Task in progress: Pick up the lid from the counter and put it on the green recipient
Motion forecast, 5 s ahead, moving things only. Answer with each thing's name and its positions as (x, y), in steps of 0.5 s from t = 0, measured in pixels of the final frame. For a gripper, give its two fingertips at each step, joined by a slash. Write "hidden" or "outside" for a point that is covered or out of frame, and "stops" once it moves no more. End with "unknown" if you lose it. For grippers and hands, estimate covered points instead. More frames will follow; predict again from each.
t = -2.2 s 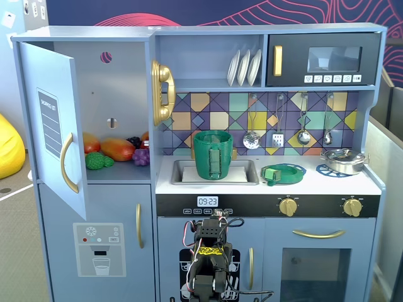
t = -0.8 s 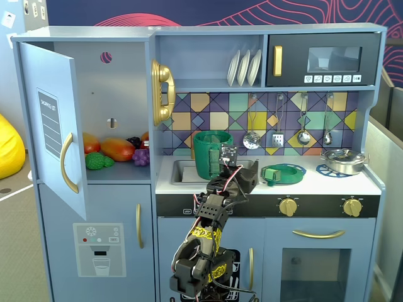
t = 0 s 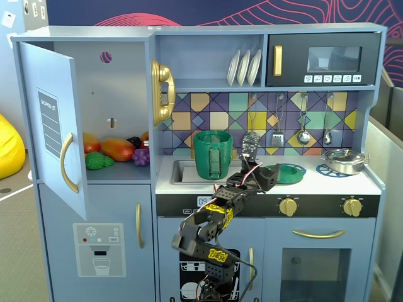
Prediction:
green plastic lid: (283, 174) (283, 174) (283, 174) (283, 174) (283, 174) (282, 174) (280, 174) (279, 173) (279, 158) (260, 135) (239, 128)
black robot gripper: (261, 167)/(278, 164) (262, 167)/(280, 164) (263, 167)/(281, 164) (265, 170)/(283, 169) (267, 174)/(287, 175) (268, 174)/(287, 175) (269, 173)/(282, 174) (269, 172)/(280, 173) (268, 158)/(280, 158) (251, 135)/(263, 135) (232, 127)/(244, 126)

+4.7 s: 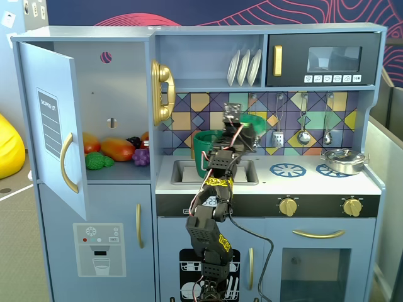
green plastic lid: (247, 126) (233, 129) (220, 132) (212, 134) stops
black robot gripper: (240, 126)/(252, 125) (227, 128)/(239, 127) (213, 129)/(226, 129) (205, 131)/(218, 131) (206, 132)/(218, 132) (206, 133)/(219, 133) (203, 133)/(219, 133) (195, 133)/(220, 133) (195, 130)/(225, 131) (201, 157)/(226, 157) (209, 213)/(219, 213)

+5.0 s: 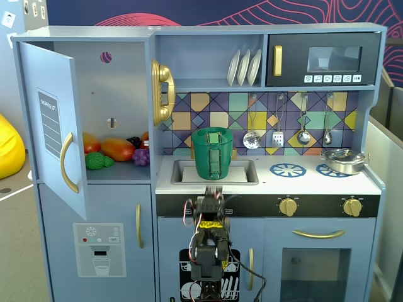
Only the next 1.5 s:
black robot gripper: (209, 213)/(219, 213) (211, 229)/(218, 229) (212, 235)/(217, 235) (212, 235)/(217, 235)

